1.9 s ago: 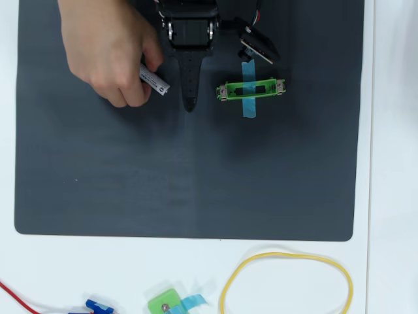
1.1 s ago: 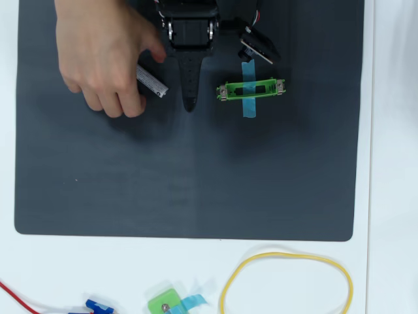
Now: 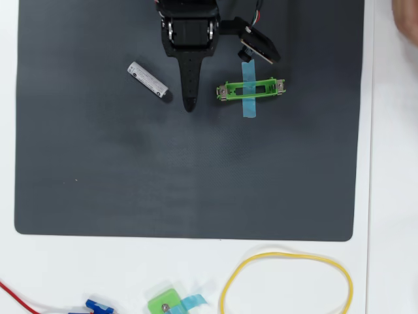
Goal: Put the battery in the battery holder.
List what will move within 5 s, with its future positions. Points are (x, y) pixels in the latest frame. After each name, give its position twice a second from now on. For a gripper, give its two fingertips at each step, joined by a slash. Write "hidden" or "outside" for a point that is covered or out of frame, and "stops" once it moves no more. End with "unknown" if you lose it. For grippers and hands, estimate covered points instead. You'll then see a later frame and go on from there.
gripper: (192, 101)/(191, 118) (192, 101)/(191, 118) (192, 101)/(191, 118) (192, 101)/(191, 117) (170, 90)/(164, 110) (161, 54)/(152, 78) (171, 32)/(166, 69) (162, 40)/(141, 91) (160, 49)/(126, 90) (163, 41)/(128, 81) (166, 36)/(124, 69)

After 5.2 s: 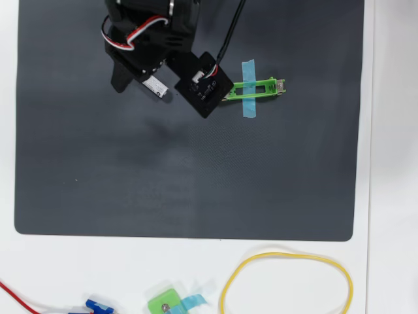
gripper: (172, 38)/(132, 73) (181, 37)/(145, 77) (188, 39)/(153, 79) (187, 50)/(153, 89) (187, 57)/(152, 96) (187, 52)/(154, 91) (182, 60)/(147, 96) (182, 60)/(147, 96) (182, 57)/(147, 92) stops

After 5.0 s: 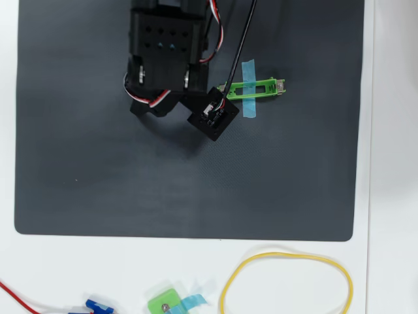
white AA battery: hidden hidden hidden hidden hidden hidden hidden hidden (191, 75) (224, 67) (252, 56)
gripper: (182, 58)/(148, 92) (179, 57)/(145, 90) (179, 57)/(145, 90) (179, 54)/(156, 76) (178, 53)/(174, 57) (178, 54)/(174, 57) (182, 57)/(179, 61) (198, 61)/(196, 66) (208, 57)/(206, 62) (236, 56)/(235, 61) (254, 46)/(255, 51)

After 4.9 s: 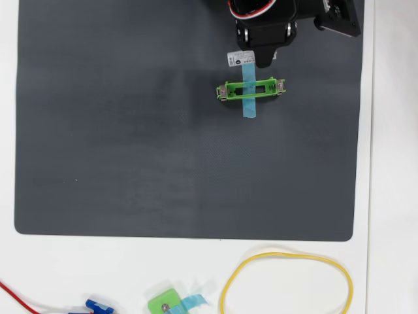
white AA battery: (252, 57) (252, 50) (246, 46) (249, 53) (247, 60) (248, 59) (257, 59) (260, 63) (260, 64) (256, 63) (257, 71)
gripper: (254, 46)/(254, 52) (253, 39)/(254, 44) (245, 34)/(246, 39) (248, 39)/(249, 44) (248, 47)/(249, 52) (246, 47)/(247, 52) (255, 46)/(256, 51) (259, 51)/(260, 56) (259, 51)/(260, 56) (255, 49)/(256, 54) (255, 56)/(256, 61)

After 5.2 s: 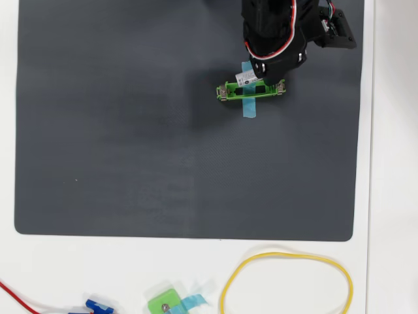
white AA battery: (257, 75) (256, 80) (256, 80) (254, 84) (252, 89) stops
gripper: (256, 61)/(257, 66) (256, 67)/(257, 71) (256, 67)/(257, 71) (256, 73)/(257, 78) (253, 75)/(254, 80) stops

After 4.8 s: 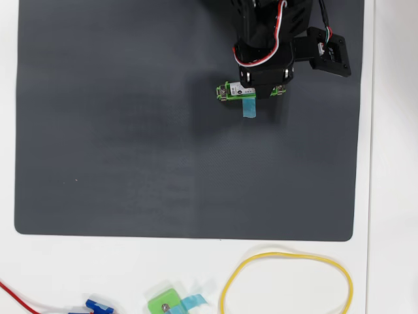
gripper: (253, 75)/(253, 80) (252, 74)/(253, 79) (251, 75)/(251, 80) (251, 75)/(251, 80) (250, 75)/(251, 80) (250, 75)/(251, 80) (250, 75)/(251, 80) (250, 75)/(251, 80) (250, 75)/(253, 96) (249, 73)/(252, 96) (245, 69)/(247, 91)

